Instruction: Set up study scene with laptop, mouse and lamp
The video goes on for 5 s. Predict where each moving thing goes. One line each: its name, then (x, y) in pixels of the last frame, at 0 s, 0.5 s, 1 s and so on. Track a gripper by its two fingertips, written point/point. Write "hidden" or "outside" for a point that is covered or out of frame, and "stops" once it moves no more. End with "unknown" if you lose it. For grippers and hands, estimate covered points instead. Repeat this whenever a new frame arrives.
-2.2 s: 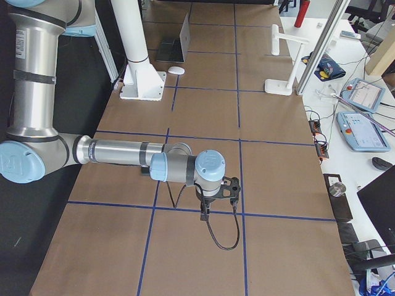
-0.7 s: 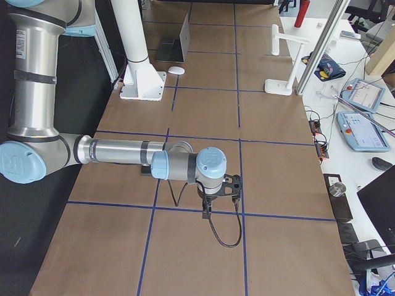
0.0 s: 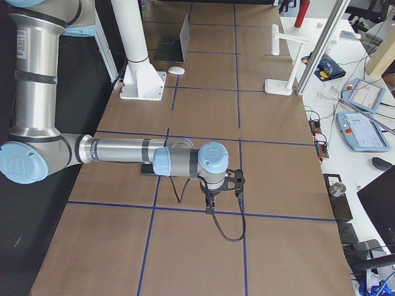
robot's left gripper: outside outside outside outside outside outside outside/(200, 3) (186, 10)/(197, 14) (183, 14)/(194, 17) (180, 17)/(192, 19) (176, 21)/(188, 23)
robot's right gripper: (211, 187)/(210, 209) (215, 183)/(215, 206) (218, 181)/(218, 204) (217, 182)/(217, 204) (217, 177)/(217, 199) (217, 176)/(217, 198) (217, 177)/(217, 199) (218, 176)/(218, 198) stops

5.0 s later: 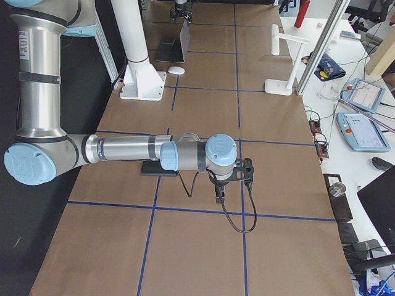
grey laptop: (175, 44) (175, 44) (176, 43) (179, 41) (190, 36) (204, 41) (218, 52) (227, 62) (228, 74) (229, 80) (230, 83)
robot's left gripper: (176, 21)/(188, 23) (179, 21)/(187, 23) (184, 22)/(184, 23) (188, 17)/(188, 17) (197, 9)/(198, 9) (218, 15)/(219, 15) (233, 24)/(234, 23) (242, 32)/(243, 32) (242, 44)/(243, 44) (242, 54)/(243, 54) (242, 56)/(243, 56)

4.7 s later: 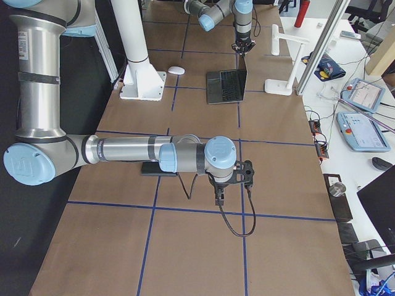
robot's left gripper: (242, 56)/(243, 56) (242, 57)/(244, 57) (237, 56)/(250, 54) (231, 48)/(245, 48) (220, 33)/(232, 35) (211, 36)/(220, 40) (207, 37)/(215, 42) (202, 36)/(209, 42) (198, 39)/(204, 45) stops
robot's right gripper: (220, 176)/(220, 199) (220, 176)/(220, 199) (221, 175)/(220, 198) (223, 172)/(224, 194) (227, 165)/(228, 188) (228, 151)/(228, 173) (215, 136)/(214, 155) (204, 131)/(201, 148) (190, 133)/(187, 149) (179, 144)/(175, 159) (170, 155)/(167, 170)

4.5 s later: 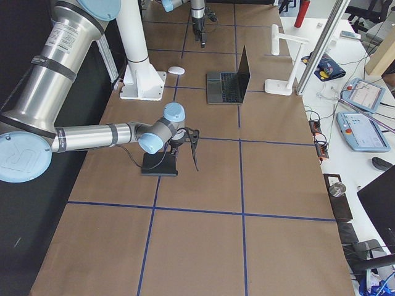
black mouse pad: (159, 164) (159, 164) (159, 164) (159, 164) (160, 164) (164, 159) (177, 146) (189, 133) (201, 124) (213, 115) (219, 113)
robot's right gripper: (178, 145)/(175, 160) (169, 155)/(167, 171) (162, 160)/(160, 176) (160, 165)/(157, 180) (159, 170)/(158, 178) (160, 172)/(160, 172) (174, 154)/(174, 154) (188, 136)/(188, 136) (201, 123)/(201, 124) (214, 114)/(214, 114) (218, 116)/(218, 117)

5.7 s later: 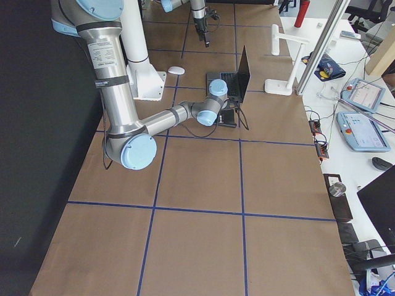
robot's left gripper: (201, 39)/(207, 45) (191, 46)/(195, 53) (184, 51)/(185, 57) (176, 56)/(175, 63) (173, 60)/(172, 68) (174, 63)/(173, 71) (174, 64)/(173, 72) (176, 64)/(175, 71) (177, 64)/(176, 72) (177, 67)/(177, 72) (181, 66)/(181, 71)
robot's right gripper: (220, 116)/(221, 122) (228, 111)/(228, 126) (235, 112)/(234, 127) (236, 115)/(237, 130) stops

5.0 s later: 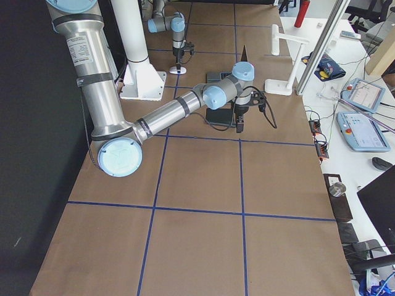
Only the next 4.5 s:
white computer mouse: (178, 70) (189, 68) (204, 78) (214, 90) (223, 102) (224, 105) hidden hidden hidden hidden
robot's left gripper: (182, 65)/(182, 70) (193, 65)/(193, 69) (205, 74)/(205, 79) (218, 88)/(219, 93) (223, 98)/(224, 103) (223, 103)/(224, 108) (222, 105)/(223, 111) (221, 103)/(223, 111) (220, 96)/(222, 104) (211, 74)/(213, 81)
robot's right gripper: (237, 117)/(238, 132) (237, 120)/(238, 135) (231, 138)/(234, 154) (221, 153)/(224, 171) (218, 156)/(220, 175) stops

